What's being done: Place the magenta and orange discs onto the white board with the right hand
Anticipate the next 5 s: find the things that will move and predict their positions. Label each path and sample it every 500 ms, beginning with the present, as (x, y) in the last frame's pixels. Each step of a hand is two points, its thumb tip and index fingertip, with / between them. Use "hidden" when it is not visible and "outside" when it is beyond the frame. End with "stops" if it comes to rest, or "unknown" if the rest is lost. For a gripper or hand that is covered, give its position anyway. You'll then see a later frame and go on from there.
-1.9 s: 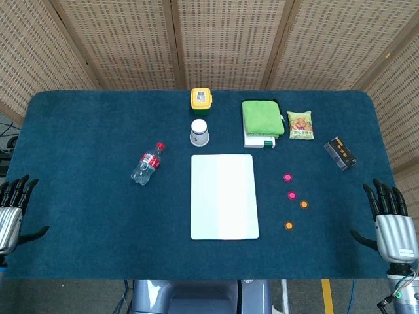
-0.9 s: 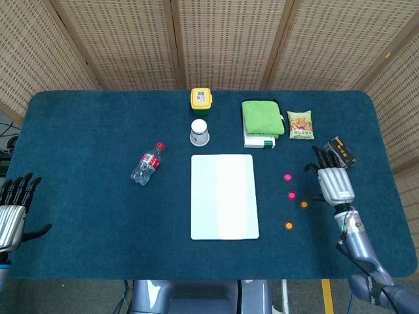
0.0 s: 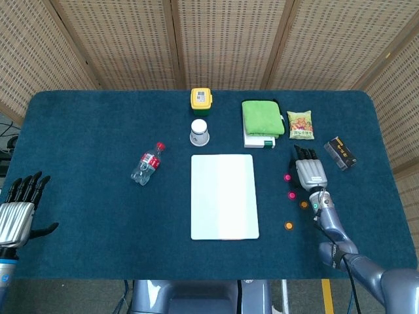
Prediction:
magenta disc: (287, 177) (287, 177) (287, 177) (288, 178) (273, 175) (235, 181) (211, 192) (206, 199) stops
right robot hand: (290, 183)/(290, 168) (288, 183)/(288, 170) (287, 183)/(287, 172) (287, 183)/(286, 174) (273, 180)/(271, 170) (236, 186)/(232, 175) (217, 196)/(209, 175) (242, 194)/(233, 172) (275, 196)/(270, 179) (285, 201)/(281, 184) (289, 201)/(287, 189)

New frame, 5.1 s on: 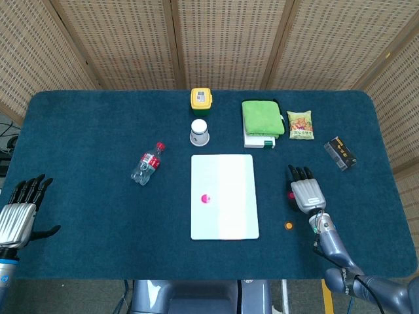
magenta disc: (292, 195) (292, 195) (293, 196) (269, 192) (236, 198) (230, 199) stops
right robot hand: (290, 201)/(288, 190) (292, 201)/(290, 191) (293, 201)/(291, 191) (270, 198)/(267, 187) (237, 203)/(233, 192) (232, 204)/(227, 188) (247, 198)/(238, 173) (289, 204)/(285, 185) (303, 209)/(299, 195) (304, 210)/(301, 199) (304, 210)/(302, 201)

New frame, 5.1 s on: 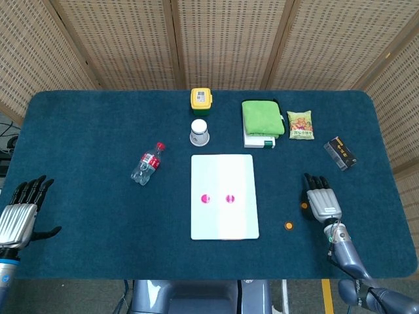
orange disc: (304, 206) (294, 203) (240, 211) (210, 214) (197, 213) (192, 211) stops
right robot hand: (304, 211)/(302, 201) (295, 209)/(292, 198) (241, 217)/(237, 205) (212, 220)/(207, 209) (198, 218)/(193, 208) (208, 215)/(196, 193) (256, 209)/(248, 188) (289, 225)/(285, 206) (292, 232)/(287, 217) (290, 232)/(286, 220) (290, 232)/(287, 221)

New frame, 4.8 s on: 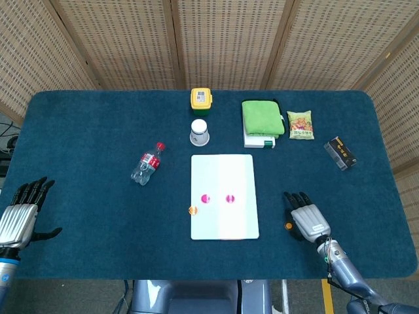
orange disc: (289, 226) (288, 228) (277, 225) (239, 220) (214, 215) (211, 212) (215, 210) stops
right robot hand: (291, 232)/(287, 220) (290, 232)/(287, 222) (279, 231)/(275, 219) (242, 225)/(239, 214) (217, 221)/(213, 210) (214, 217)/(209, 206) (217, 216)/(212, 204) (217, 215)/(211, 201) (217, 214)/(209, 197) (247, 201)/(238, 174) (312, 209)/(313, 167)

